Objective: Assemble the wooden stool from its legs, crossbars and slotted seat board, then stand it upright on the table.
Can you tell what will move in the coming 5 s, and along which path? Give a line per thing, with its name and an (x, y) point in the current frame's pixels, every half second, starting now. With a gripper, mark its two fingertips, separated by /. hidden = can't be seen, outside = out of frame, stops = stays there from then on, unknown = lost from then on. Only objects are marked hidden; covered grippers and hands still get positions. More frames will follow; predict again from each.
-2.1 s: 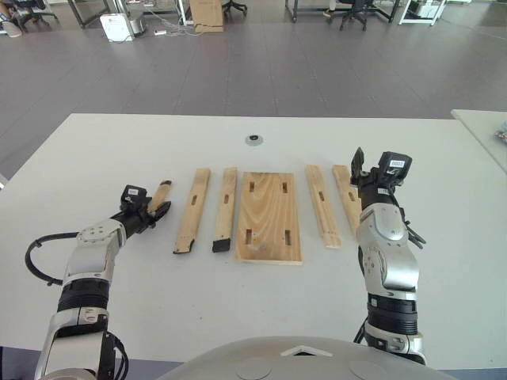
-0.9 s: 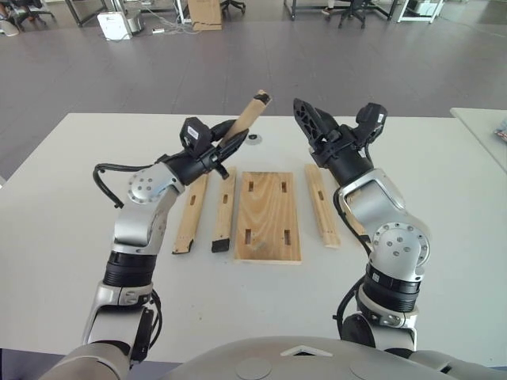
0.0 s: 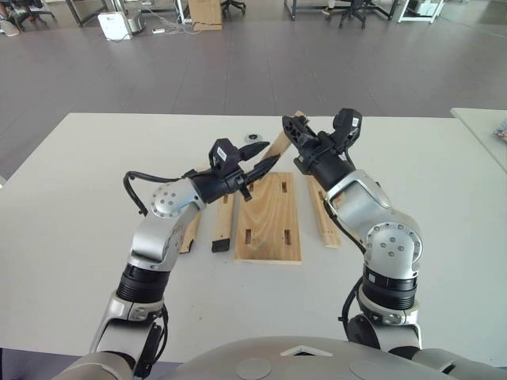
short wooden crossbar: (281, 144) (333, 166) (336, 172) (332, 171) (330, 177) (327, 180) (322, 180) (334, 179) (349, 104) (340, 83) (320, 106)
slotted wooden leg: (322, 206) (320, 205) (318, 205) (319, 205) (320, 206) (322, 208) (322, 208) (331, 206) (306, 133) (279, 116) (262, 146)
left gripper: (269, 143)/(280, 154) (229, 167)/(241, 177) (224, 168)/(237, 178) (223, 168)/(237, 178) (223, 168)/(237, 179) (223, 168)/(236, 179) (224, 170)/(237, 180) (224, 177)/(238, 186) (232, 127)/(239, 131) (233, 104)/(239, 106) (229, 108)/(237, 110)
right gripper: (284, 116)/(303, 116) (335, 144)/(345, 145) (340, 151)/(350, 152) (335, 150)/(346, 151) (331, 156)/(341, 158) (326, 162)/(336, 164) (317, 192)/(336, 190) (326, 212)/(347, 207) (311, 162)/(331, 157) (293, 154)/(311, 146) (281, 182)/(297, 170)

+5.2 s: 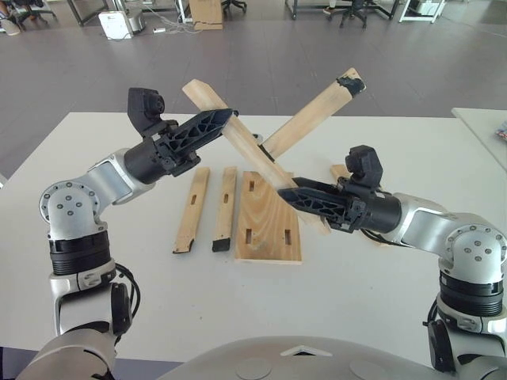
short wooden crossbar: (313, 114) (293, 160) (273, 205) (273, 212) (280, 220) (283, 228) stops
slotted wooden leg: (256, 156) (239, 181) (222, 206) (223, 208) (232, 213) (234, 223) stops
wooden leg with black tip: (226, 209) (226, 209) (226, 209) (226, 209) (226, 209) (226, 209) (222, 207) (218, 205) stops
wooden leg with black edge: (193, 210) (193, 210) (193, 210) (193, 210) (193, 210) (193, 210) (193, 210) (193, 211) (194, 212) (194, 217) (185, 218)
slotted wooden seat board: (269, 217) (269, 217) (269, 217) (269, 217) (274, 222) (275, 226) stops
left gripper: (228, 110)/(237, 112) (224, 144)/(230, 157) (220, 177)/(223, 202) (225, 180)/(228, 209) (237, 190)/(237, 216) (233, 206)/(237, 239) (223, 209)/(231, 238) (214, 207)/(224, 229) (206, 204)/(218, 217) (203, 203)/(210, 206) (194, 201)/(202, 204)
right gripper: (277, 192)/(292, 178) (299, 185)/(313, 175) (321, 179)/(333, 172) (325, 177)/(336, 171) (323, 177)/(334, 172) (324, 170)/(336, 166) stops

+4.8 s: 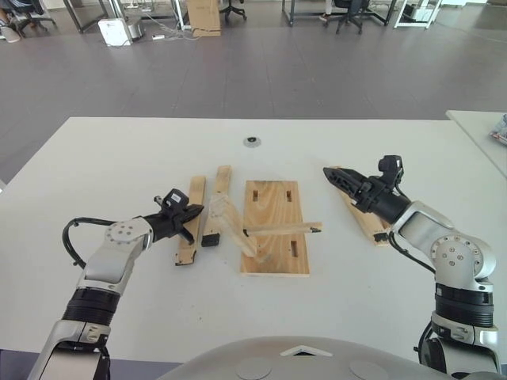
wooden leg with black tip: (217, 205) (217, 205) (219, 206) (217, 208) (209, 183) (236, 93) (300, 91) (330, 95) (353, 111) (358, 204) (352, 217)
wooden leg with black edge: (191, 220) (175, 214) (175, 214) (174, 214) (170, 214) stops
left gripper: (199, 205)/(204, 207) (188, 195)/(199, 199) (210, 208)/(226, 215) (208, 209)/(224, 214) (197, 192)/(214, 196) (216, 115)/(234, 122) (258, 118)/(274, 137) (253, 125)/(268, 146) (185, 117)/(197, 122) (197, 163)/(209, 169) (206, 169)/(217, 177)
right gripper: (323, 168)/(336, 167) (321, 168)/(334, 168) (318, 169)/(331, 169) (318, 174)/(330, 175) (320, 170)/(333, 171) (338, 127)/(346, 129) (375, 26)/(360, 36) (359, 37)/(350, 34) (358, 81)/(368, 69) (356, 193)/(357, 170) (353, 208)/(352, 184)

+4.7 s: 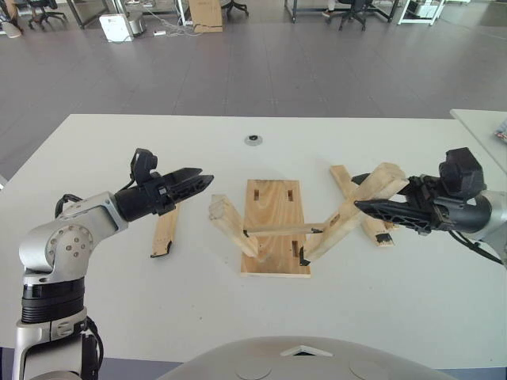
short wooden crossbar: (284, 230) (283, 230) (279, 230) (278, 235) (276, 241) (274, 244) (266, 239) (258, 230) (278, 215) (299, 203) (299, 203)
slotted wooden leg: (234, 226) (234, 226) (230, 225) (226, 232) (223, 239) (220, 243) (214, 237) (209, 228) (233, 218) (259, 211) (259, 211)
wooden leg with black tip: (354, 214) (350, 218) (345, 217) (340, 224) (335, 231) (330, 235) (318, 232) (308, 224) (321, 203) (337, 186) (337, 186)
slotted wooden seat board: (275, 227) (274, 227) (272, 227) (269, 231) (267, 235) (265, 238) (260, 236) (256, 230) (266, 220) (277, 213) (277, 213)
left gripper: (202, 169)/(214, 177) (209, 169)/(219, 177) (212, 172)/(222, 180) (217, 189)/(229, 198) (223, 206)/(237, 215) (229, 217)/(244, 226) (230, 215)/(246, 223) (226, 211)/(243, 218) stops
right gripper: (354, 203)/(352, 179) (353, 211)/(352, 187) (349, 210)/(349, 188) (344, 222)/(341, 197) (338, 235)/(334, 206) (330, 241)/(324, 212) (315, 237)/(311, 209) (303, 227)/(302, 201) (329, 202)/(334, 172) (331, 171)/(347, 134) (299, 184)/(309, 153)

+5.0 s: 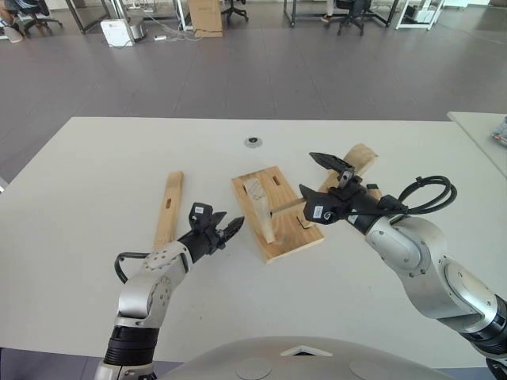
short wooden crossbar: (299, 203) (329, 191) (341, 186) (347, 185) (338, 177) (323, 170) (313, 168) (305, 166) stops
short wooden crossbar: (383, 206) (383, 206) (383, 206) (383, 206) (385, 206) (387, 206) (388, 205) (387, 205) (382, 206) (378, 207) (374, 210)
slotted wooden leg: (259, 211) (307, 209) (326, 209) (339, 208) (359, 192) (361, 178) (351, 170) (344, 163) stops
wooden leg with black tip: (337, 186) (355, 169) (362, 161) (363, 160) (326, 152) (293, 150) (279, 154) (268, 157) stops
wooden leg with black tip: (361, 204) (361, 204) (361, 204) (361, 204) (368, 202) (373, 200) (373, 200) (372, 201) (368, 204) (360, 207) (351, 211)
slotted wooden seat board: (277, 213) (289, 211) (294, 210) (299, 209) (296, 223) (293, 233) stops
left gripper: (227, 212)/(244, 217) (231, 204)/(248, 210) (221, 173)/(235, 179) (233, 165)/(240, 181) (258, 215)/(258, 240) (260, 238)/(258, 266) (249, 232)/(248, 259) (240, 226)/(240, 252) (237, 221)/(238, 247) (234, 218)/(237, 243) (230, 213)/(236, 236)
right gripper: (299, 184)/(309, 153) (318, 145)/(328, 112) (358, 153)/(376, 123) (359, 211)/(375, 185) (337, 209)/(352, 186) (339, 188)/(356, 167) (349, 186)/(369, 166) (357, 185)/(379, 167) (362, 191)/(383, 173) (363, 199)/(384, 182) (363, 209)/(379, 198)

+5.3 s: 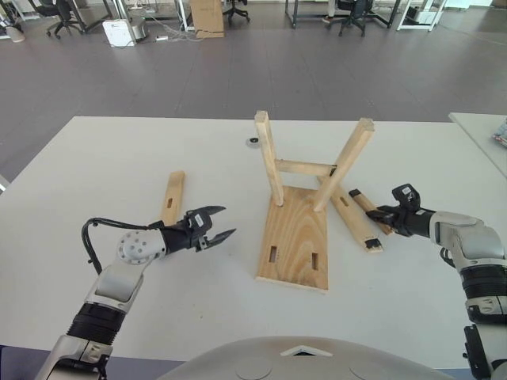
short wooden crossbar: (372, 211) (378, 46) (300, 62) (247, 49) (184, 39) (173, 101) (162, 163) (158, 180) (156, 186) (153, 193) (153, 191)
left gripper: (226, 208)/(236, 229) (216, 46)/(241, 50) (268, 23)/(291, 17) (223, 12)/(249, 11) (154, 23)/(179, 23) (151, 79)/(169, 80) (149, 136)/(160, 137) (149, 154)/(159, 155) (150, 163)/(159, 163) (150, 178)/(162, 179) (154, 196)/(175, 199)
right gripper: (366, 213)/(377, 207) (369, 54)/(391, 46) (293, 71)/(313, 57) (282, 82)/(304, 65) (288, 79)/(315, 59) (293, 74)/(321, 55) (298, 68)/(327, 51) (298, 68)/(327, 51) (296, 70)/(325, 52) (300, 66)/(329, 50) (312, 59)/(344, 46)

